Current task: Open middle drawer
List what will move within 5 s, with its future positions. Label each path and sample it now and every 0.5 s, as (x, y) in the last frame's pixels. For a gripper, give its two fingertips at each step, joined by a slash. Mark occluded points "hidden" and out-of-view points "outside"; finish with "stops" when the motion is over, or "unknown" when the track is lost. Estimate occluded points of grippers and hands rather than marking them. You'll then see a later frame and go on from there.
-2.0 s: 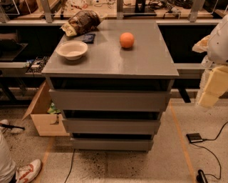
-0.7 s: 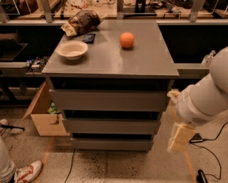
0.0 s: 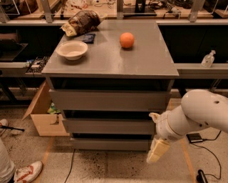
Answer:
gray drawer: (111, 125) (111, 125) (111, 125) (111, 125) (111, 125) (111, 125) (111, 125) (111, 125) (111, 125) (111, 126) (110, 130)
robot gripper: (150, 114)/(150, 162) (148, 114)/(148, 161) (140, 114)/(141, 157) (131, 114)/(133, 152) (128, 114)/(130, 150) (128, 115)/(130, 150) (129, 114)/(131, 149) (133, 114)/(132, 147) (135, 114)/(132, 145) (135, 118)/(132, 140) (138, 127)/(135, 137)

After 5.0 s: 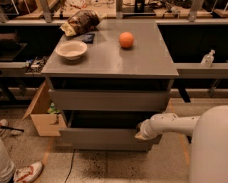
gray drawer: (110, 130) (110, 132) (110, 134) (110, 135) (110, 136) (110, 138) (110, 139) (110, 141) stops
robot gripper: (138, 127)/(135, 137) (137, 129)/(135, 138) (139, 134)/(138, 142) (139, 135)/(138, 143) (141, 139)/(140, 147) (142, 142)/(142, 151) (143, 144)/(142, 153) (144, 147)/(143, 156) (145, 148)/(144, 157) (145, 148)/(144, 157) (146, 146)/(144, 159)

